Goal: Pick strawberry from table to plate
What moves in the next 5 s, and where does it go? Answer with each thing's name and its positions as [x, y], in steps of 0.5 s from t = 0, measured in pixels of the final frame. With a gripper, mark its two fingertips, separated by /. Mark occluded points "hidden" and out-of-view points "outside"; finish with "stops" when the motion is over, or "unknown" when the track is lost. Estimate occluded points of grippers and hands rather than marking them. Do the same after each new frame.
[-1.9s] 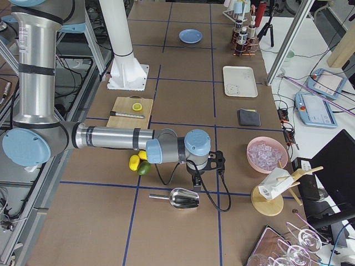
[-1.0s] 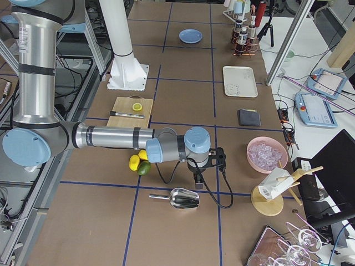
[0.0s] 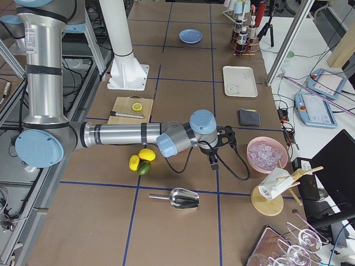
blue plate: [190, 36] [190, 36] [190, 36] [189, 37] [190, 41] [195, 46] [189, 68] [187, 76] stops
robot's left gripper: [210, 2]/[204, 7] [199, 18]/[195, 21] [192, 30]/[191, 31] [189, 35]/[188, 37] [189, 37]/[189, 37] [195, 42]/[194, 42] [192, 65]/[191, 66] [187, 74]/[187, 74] [188, 71]/[187, 73] [200, 46]/[196, 50] [213, 8]/[208, 14]
robot's right gripper: [209, 148]/[215, 166] [209, 148]/[214, 166] [208, 149]/[213, 167] [208, 150]/[213, 167] [208, 150]/[212, 168] [208, 150]/[212, 167] [208, 150]/[212, 168] [208, 150]/[212, 168] [209, 148]/[213, 166] [210, 142]/[217, 159] [211, 128]/[218, 144]

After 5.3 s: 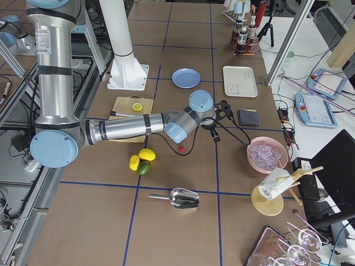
robot's right gripper: [209, 124]/[216, 139] [196, 132]/[201, 147] [184, 138]/[187, 151] [181, 143]/[184, 152] [183, 145]/[184, 150] [195, 119]/[197, 123] [197, 84]/[198, 88] [188, 78]/[188, 81] [186, 77]/[186, 80] stops

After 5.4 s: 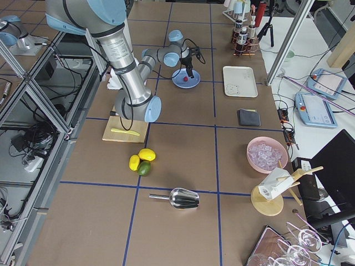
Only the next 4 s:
robot's right gripper: [192, 69]/[193, 78] [212, 85]/[215, 95] [218, 125]/[226, 138] [200, 164]/[206, 180] [185, 173]/[189, 192] [187, 173]/[190, 192] [187, 175]/[189, 194] [182, 177]/[184, 197] [183, 177]/[184, 197]

